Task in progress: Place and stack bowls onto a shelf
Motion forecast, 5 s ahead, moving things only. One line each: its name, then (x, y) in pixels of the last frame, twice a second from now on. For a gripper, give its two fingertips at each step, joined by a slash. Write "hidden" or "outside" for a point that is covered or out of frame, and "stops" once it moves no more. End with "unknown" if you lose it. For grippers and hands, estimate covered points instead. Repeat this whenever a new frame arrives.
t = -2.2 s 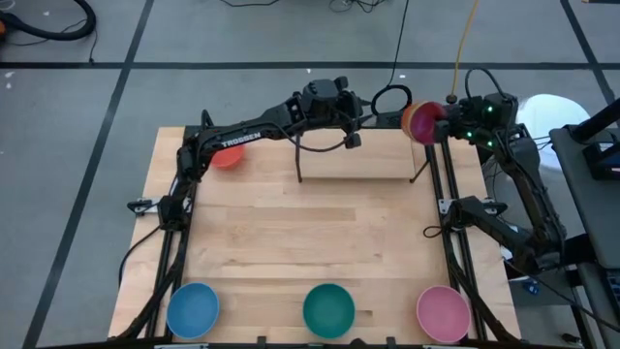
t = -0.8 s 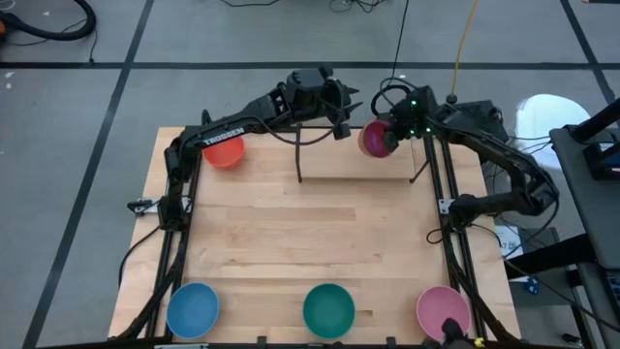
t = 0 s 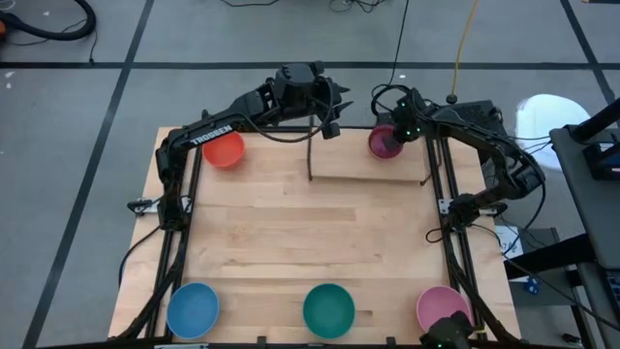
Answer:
stack of small colorful bowls: (386, 142) (388, 146) (385, 150) (385, 151) (386, 151) (386, 151) (391, 150) (398, 148) (397, 148) (398, 148) (402, 151)
robot's right gripper: (396, 134)/(396, 134) (394, 133)/(398, 130) (375, 129)/(379, 125) (361, 136)/(361, 135) (358, 139)/(358, 139) (355, 148)/(355, 148) (363, 152)/(363, 152) (370, 153)/(370, 153) (372, 128)/(372, 128) (381, 126)/(381, 126) (386, 134)/(386, 134)

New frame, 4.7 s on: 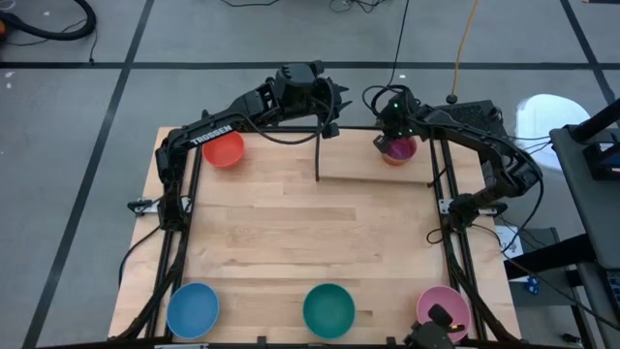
stack of small colorful bowls: (398, 148) (404, 154) (410, 159) (414, 161) (414, 159) (416, 153) stops
robot's left gripper: (348, 89)/(350, 101) (348, 89)/(350, 101) (348, 90)/(350, 101) (348, 89)/(350, 101) (348, 89)/(351, 101) (341, 103)/(342, 114) (317, 176)/(316, 186) (315, 203)/(315, 213) (323, 262)/(324, 272) (309, 273)/(313, 283) (313, 280)/(317, 289)
robot's right gripper: (383, 130)/(383, 130) (391, 134)/(391, 134) (393, 129)/(393, 129) (409, 182)/(409, 182) (411, 177)/(411, 177) (412, 167)/(412, 167) (412, 151)/(412, 151) (415, 150)/(415, 150) (420, 164)/(420, 164) (428, 165)/(428, 165) (428, 164)/(428, 164)

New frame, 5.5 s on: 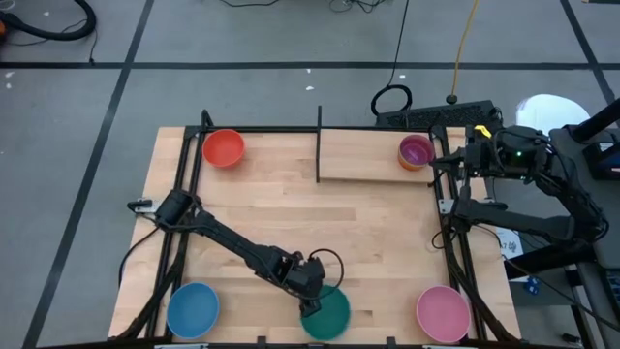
green bowl: (325, 313) (330, 290) (350, 214) (353, 146) (359, 140) (357, 143) (355, 143) (354, 146) (355, 146) (354, 149) (353, 151)
robot's left gripper: (314, 285)/(317, 294) (322, 273)/(322, 273) (342, 198)/(342, 199) (341, 124)/(341, 124) (350, 123)/(350, 123) (348, 126)/(348, 126) (345, 126)/(346, 126) (345, 125)/(346, 127) (346, 126)/(349, 130) (350, 127)/(353, 130) (346, 130)/(349, 134)

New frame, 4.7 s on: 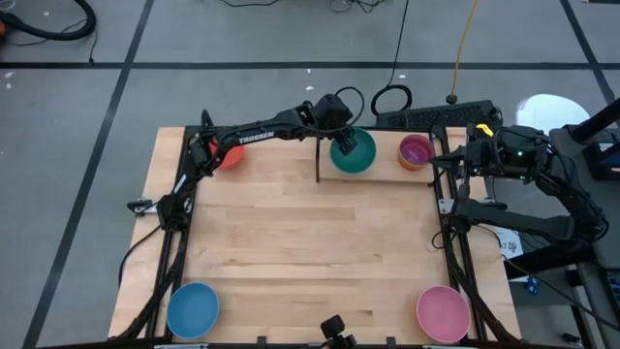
robot's left gripper: (349, 128)/(352, 131) (347, 130)/(349, 134) (348, 132)/(350, 136) (345, 125)/(347, 129) (348, 123)/(351, 127) (338, 137)/(340, 143) (323, 169)/(325, 175) (304, 193)/(305, 199) (283, 204)/(284, 210) (273, 208)/(274, 214) (273, 210)/(274, 216)
robot's right gripper: (428, 161)/(428, 161) (428, 161)/(428, 161) (428, 161)/(428, 161) (428, 161)/(428, 161) (428, 161)/(428, 161) (428, 172)/(428, 172) (450, 220)/(450, 220) (459, 231)/(459, 231) (425, 208)/(425, 208) (417, 241)/(417, 241) (439, 274)/(439, 274)

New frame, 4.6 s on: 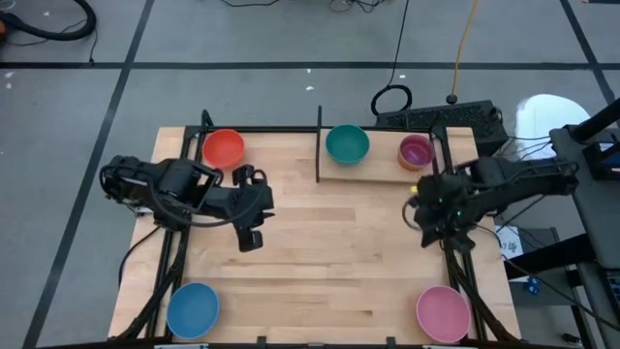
pink bowl: (444, 314) (444, 314) (444, 314) (444, 314) (444, 317) (425, 294) (393, 252) (360, 211) (345, 162) (350, 131) (353, 133)
robot's left gripper: (273, 209)/(274, 215) (273, 211)/(273, 218) (270, 221)/(270, 228) stops
robot's right gripper: (422, 247)/(422, 247) (437, 277)/(437, 277) (432, 285)/(429, 280) (435, 291)/(432, 286) (431, 301)/(427, 296) (418, 295)/(418, 295) (388, 273)/(388, 273) (360, 197)/(360, 197) (351, 142)/(351, 142) (362, 109)/(362, 109) (360, 119)/(360, 119)

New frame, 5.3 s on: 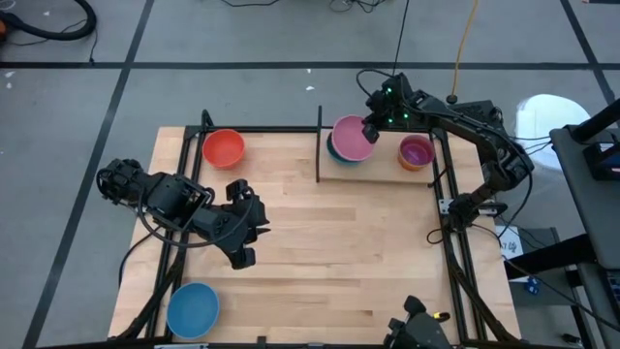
robot's left gripper: (268, 224)/(269, 231) (268, 224)/(269, 231) (268, 224)/(269, 231) (268, 224)/(269, 231) (268, 224)/(269, 231) (269, 222)/(270, 229) (269, 222)/(270, 229) (258, 221)/(261, 227) (235, 261)/(239, 265) (218, 301)/(223, 302) (216, 314)/(221, 315)
robot's right gripper: (362, 120)/(362, 120) (360, 121)/(361, 120) (356, 118)/(360, 112) (357, 99)/(358, 98) (349, 101)/(349, 101) (345, 111)/(345, 111) (348, 119)/(348, 119) (357, 111)/(357, 111) (396, 123)/(396, 123) (407, 126)/(407, 126) (400, 126)/(400, 126)

